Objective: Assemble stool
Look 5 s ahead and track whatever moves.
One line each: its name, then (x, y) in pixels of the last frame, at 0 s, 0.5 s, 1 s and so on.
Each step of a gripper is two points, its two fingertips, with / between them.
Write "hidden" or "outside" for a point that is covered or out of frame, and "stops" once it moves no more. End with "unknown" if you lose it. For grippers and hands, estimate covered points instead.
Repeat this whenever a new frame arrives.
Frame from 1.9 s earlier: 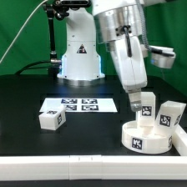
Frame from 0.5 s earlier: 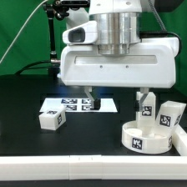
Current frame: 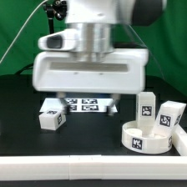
white stool leg: (53, 118) (53, 118) (53, 118) (53, 118) (53, 118) (53, 118) (53, 118) (55, 114) (60, 108) (68, 102) (81, 97)
gripper: (70, 114)/(103, 115) (46, 116)/(78, 118) (30, 115)/(60, 117) (29, 114)/(58, 116) (31, 116)/(58, 117) (34, 115)/(60, 116) (35, 118)/(60, 121) (42, 119)/(58, 121) (44, 117)/(58, 119) (71, 96)/(87, 97) (72, 99)/(87, 100)

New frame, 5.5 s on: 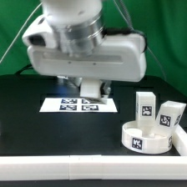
white stool leg: (93, 91) (104, 96) (114, 99) (122, 99) (131, 100) (135, 102) (136, 105) (136, 107) (135, 109) (134, 111) (134, 111)
gripper: (86, 91)/(103, 92) (92, 95)/(110, 96) (108, 92)/(127, 92) (118, 94)/(137, 93) (123, 94)/(142, 94) (128, 97)/(146, 96) (127, 98)/(146, 98) (128, 101)/(146, 101) (125, 104)/(143, 104) (126, 106)/(144, 106) (126, 106)/(144, 106)

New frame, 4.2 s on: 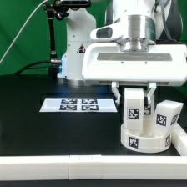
gripper: (125, 105)/(143, 106) (126, 106)/(144, 106) (126, 106)/(144, 106) (126, 107)/(143, 107) (120, 107)/(149, 107) (116, 89)/(152, 87) (114, 89)/(150, 87) (110, 92)/(143, 90) (106, 90)/(137, 91) (114, 89)/(144, 92) (116, 97)/(147, 100)

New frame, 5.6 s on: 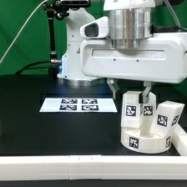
white stool leg: (132, 111) (132, 111) (133, 112) (136, 112) (139, 113) (139, 114) (143, 113) (145, 113) (146, 113) (148, 113) (148, 113)
round white stool seat: (146, 138) (145, 137) (145, 137) (147, 137) (148, 137) (147, 137) (146, 134) (145, 133) stops
white stool leg: (147, 111) (146, 111) (146, 110) (147, 110) (147, 110) (145, 110) (134, 108) (130, 107) stops
white stool leg: (167, 119) (166, 119) (165, 119) (167, 119) (168, 119) (167, 117) (166, 113) (166, 111) stops
gripper: (122, 100)/(141, 102) (123, 100)/(139, 102) (125, 100)/(137, 103) (131, 100)/(134, 104) (136, 100)/(134, 105) (138, 101)/(130, 105) (144, 100)/(134, 104) (147, 100)/(137, 104) (147, 100)/(137, 104) (152, 95)/(137, 102) (150, 92)/(143, 97)

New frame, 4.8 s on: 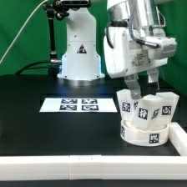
gripper: (153, 91)/(140, 97) (143, 92)/(151, 97) (138, 92)/(159, 94) (133, 94)/(166, 93) (129, 95)/(164, 92) (128, 97)/(159, 93) (128, 101)/(152, 96) (130, 103)/(153, 98) (135, 102)/(149, 100) (134, 101)/(149, 100) (138, 100)/(155, 101)

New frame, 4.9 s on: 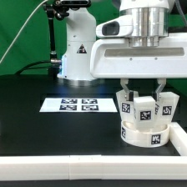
white stool leg: (145, 114) (147, 113) (149, 113) (150, 112) (149, 112) (147, 112) stops
white stool leg: (165, 110) (162, 108) (159, 107) (158, 106) stops
gripper: (136, 100)/(153, 101) (146, 99)/(161, 101) (151, 99)/(163, 101) (154, 99)/(161, 101) (156, 99)/(153, 101) (159, 99)/(151, 101) (167, 89)/(154, 93) (161, 89)/(161, 91) (156, 88)/(176, 90) (149, 89)/(179, 89) (143, 90)/(178, 88)

